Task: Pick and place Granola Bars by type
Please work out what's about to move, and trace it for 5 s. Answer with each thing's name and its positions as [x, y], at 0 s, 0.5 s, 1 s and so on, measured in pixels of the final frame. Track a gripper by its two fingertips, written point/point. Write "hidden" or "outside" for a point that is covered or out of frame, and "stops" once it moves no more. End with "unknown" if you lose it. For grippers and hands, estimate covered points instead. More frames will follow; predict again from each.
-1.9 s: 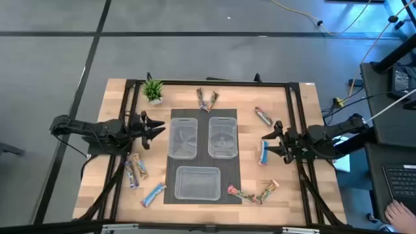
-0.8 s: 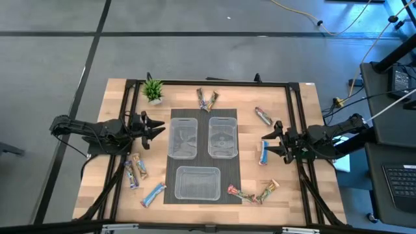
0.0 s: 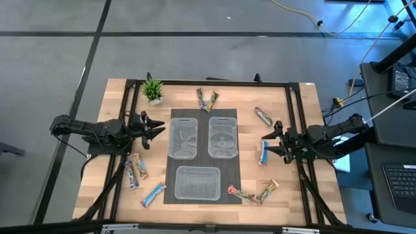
robot's right gripper: [265, 148]/[262, 138] [264, 148]/[262, 138] [265, 148]/[262, 138] [263, 143]/[262, 133] [264, 127]/[266, 119] [271, 115]/[275, 110] [269, 119]/[276, 114] [262, 114]/[268, 108] [261, 118]/[267, 113] [263, 118]/[265, 116] [256, 121]/[258, 120]

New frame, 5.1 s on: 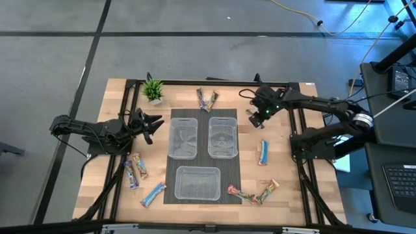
red granola bar: [255, 119] [232, 122] [228, 130] [223, 138] [222, 141] stops
robot's left gripper: [163, 117]/[164, 121] [163, 117]/[164, 121] [163, 117]/[164, 121] [163, 117]/[164, 121] [163, 117]/[164, 121] [162, 115]/[164, 122] [160, 113]/[162, 122] [156, 127]/[164, 132] [142, 154]/[154, 156] [135, 162]/[147, 163] [135, 162]/[147, 163]
robot's right gripper: [252, 122]/[253, 121] [229, 125]/[230, 124] [222, 135]/[222, 134] [221, 139]/[222, 137] [220, 140]/[223, 136] [228, 129]/[230, 123] [230, 123]/[232, 117] stops

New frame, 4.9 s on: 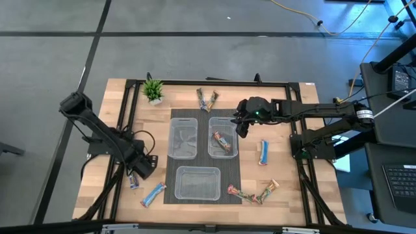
robot's left gripper: [135, 162]/[147, 163] [136, 161]/[147, 163] [137, 161]/[148, 163] [142, 161]/[147, 162] [144, 160]/[148, 160] [163, 138]/[166, 138] [182, 128]/[184, 130] [184, 130]/[186, 131] [183, 132]/[187, 134] [166, 134]/[173, 136] [137, 153]/[145, 155]

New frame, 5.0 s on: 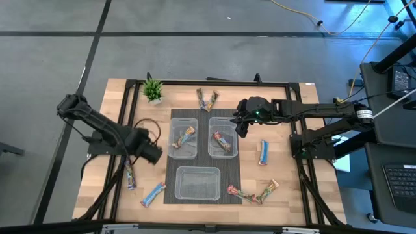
robot's left gripper: [137, 153]/[145, 155] [124, 165]/[132, 166] [126, 171]/[135, 172] [124, 170]/[134, 172] [127, 175]/[136, 176] [131, 175]/[134, 175] [142, 162]/[145, 163] [180, 140]/[181, 143] [203, 162]/[203, 165] [203, 175]/[202, 178] [200, 179]/[200, 181]
robot's right gripper: [231, 121]/[234, 115] [231, 121]/[234, 115] [231, 121]/[234, 115] [231, 121]/[234, 115] [231, 121]/[234, 115] [231, 121]/[234, 115] [231, 120]/[233, 115] [233, 122]/[235, 116] [242, 133]/[246, 129] [260, 142]/[266, 139] [260, 144]/[266, 141]

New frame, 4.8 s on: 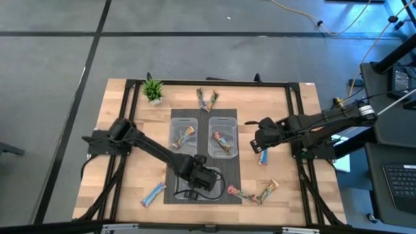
blue granola bar: [263, 153] [263, 153] [263, 153] [263, 153] [263, 153] [263, 153] [263, 153] hidden [230, 140] stops
robot's left gripper: [201, 179]/[200, 181] [200, 179]/[200, 181] [200, 178]/[199, 182] [202, 168]/[202, 174] [201, 163]/[201, 170] [190, 162]/[190, 168] [168, 160]/[170, 166] [163, 166]/[165, 172] [160, 173]/[162, 179] [151, 172]/[155, 178] [154, 177]/[157, 182]
robot's right gripper: [259, 143]/[265, 141] [263, 148]/[269, 145] [263, 149]/[268, 147] [261, 149]/[270, 146] [261, 151]/[273, 149] [262, 153]/[269, 152] [255, 150]/[258, 149] [234, 150]/[236, 148] [227, 138]/[229, 136] [224, 136]/[225, 134] [224, 137]/[225, 136]

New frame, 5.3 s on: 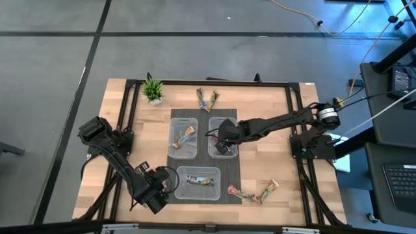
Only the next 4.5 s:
blue granola bar: hidden hidden hidden [153, 194] hidden hidden hidden [172, 162] [179, 165] [185, 167]
robot's left gripper: [155, 177]/[159, 182] [154, 180]/[158, 185] [154, 182]/[162, 190] [151, 186]/[159, 194] [150, 190]/[156, 196] [153, 191]/[155, 193] [156, 178]/[158, 180] [175, 159]/[176, 162] [185, 166]/[185, 169] [189, 166]/[189, 169]
robot's right gripper: [223, 139]/[225, 137] [222, 141]/[226, 137] [222, 141]/[226, 137] [222, 141]/[226, 137] [222, 142]/[226, 138] [222, 141]/[226, 138] [212, 149]/[215, 144] [191, 161]/[191, 153] [189, 167]/[188, 159] [192, 177]/[190, 165]

